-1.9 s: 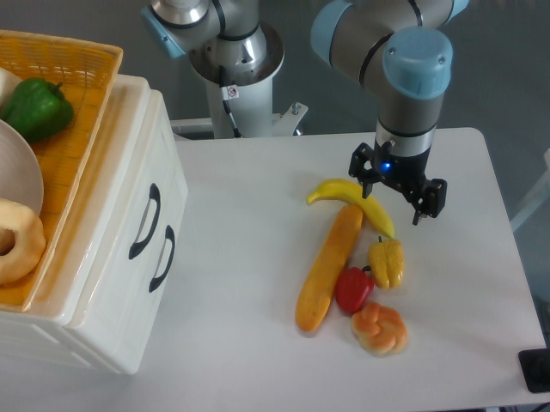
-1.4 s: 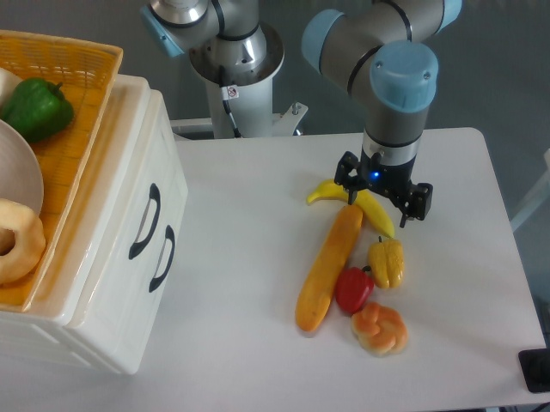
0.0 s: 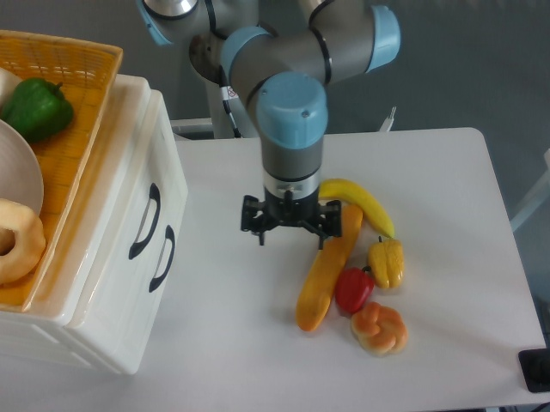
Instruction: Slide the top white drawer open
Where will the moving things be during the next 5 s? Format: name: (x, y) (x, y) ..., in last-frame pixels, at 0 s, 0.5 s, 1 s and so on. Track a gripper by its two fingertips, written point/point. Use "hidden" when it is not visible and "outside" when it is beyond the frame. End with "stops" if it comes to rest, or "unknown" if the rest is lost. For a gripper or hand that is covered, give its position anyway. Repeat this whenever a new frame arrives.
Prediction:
gripper: (318, 245)/(264, 241) (273, 243)/(219, 238) (244, 239)/(191, 230) (228, 237)/(174, 227) (220, 231)/(166, 222) (211, 229)/(157, 220) (206, 228)/(152, 219) stops

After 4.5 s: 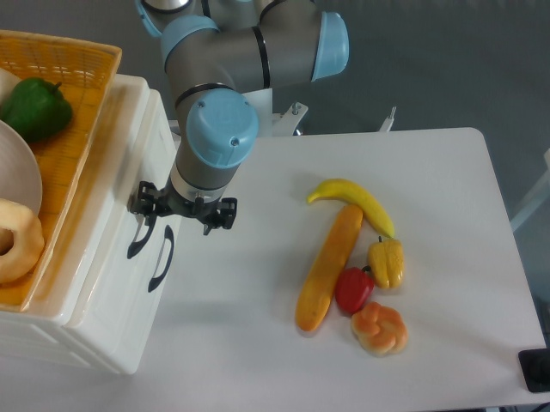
white drawer with black handle: (95, 215) (95, 215) (95, 215) (94, 214) (92, 213) (97, 214) (104, 215) (111, 217) (119, 219) (121, 220) (124, 220)
white plastic cabinet with loaded basket: (51, 210) (51, 210) (50, 210) (49, 209) (46, 208) (46, 208) (47, 208) (51, 212) (59, 215) (62, 217) (63, 217)
gripper: (204, 230)/(151, 221) (205, 231)/(151, 222) (204, 231)/(151, 222) (207, 230)/(153, 221) (204, 229)/(151, 219) (210, 229)/(157, 220) (217, 230)/(164, 221) (223, 232)/(170, 223) (232, 234)/(178, 226) stops

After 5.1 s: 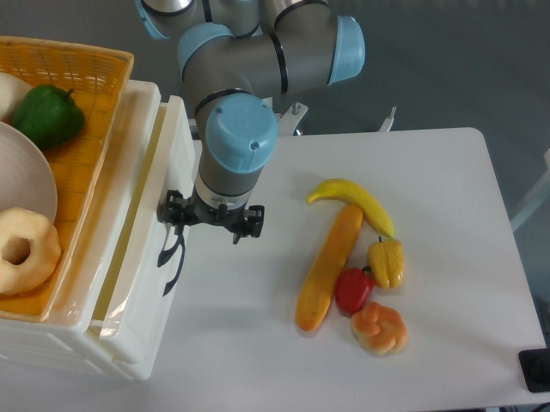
white drawer with black handle: (124, 221) (126, 221) (131, 223) (139, 224) (147, 224) (155, 225) (165, 225) (174, 225) (179, 224) (182, 224) (186, 225)
white plastic cabinet with loaded basket: (64, 217) (64, 217) (64, 218) (64, 218) (64, 218) (66, 220) (66, 220) (74, 220) (78, 220) stops
gripper: (234, 238)/(181, 230) (235, 241)/(182, 233) (241, 243)/(188, 236) (253, 242)/(200, 235) (259, 242)/(206, 235) (269, 242)/(216, 236) (284, 242)/(231, 236) (296, 241)/(243, 235) (302, 242)/(249, 231) (306, 243)/(254, 233) (316, 243)/(263, 234)

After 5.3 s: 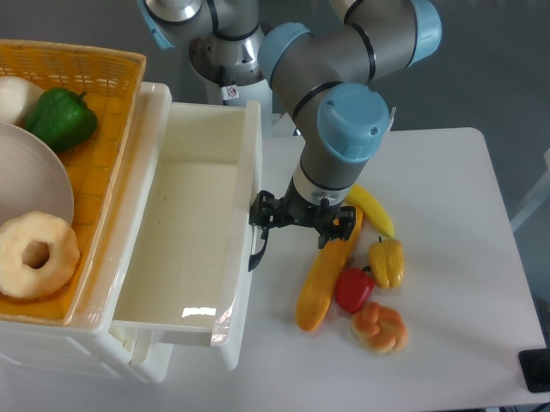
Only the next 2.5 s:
gripper: (318, 243)/(266, 235) (319, 243)/(267, 235) (316, 241)/(265, 233) (308, 238)/(260, 229) (311, 233)/(262, 225) (346, 239)/(294, 232)

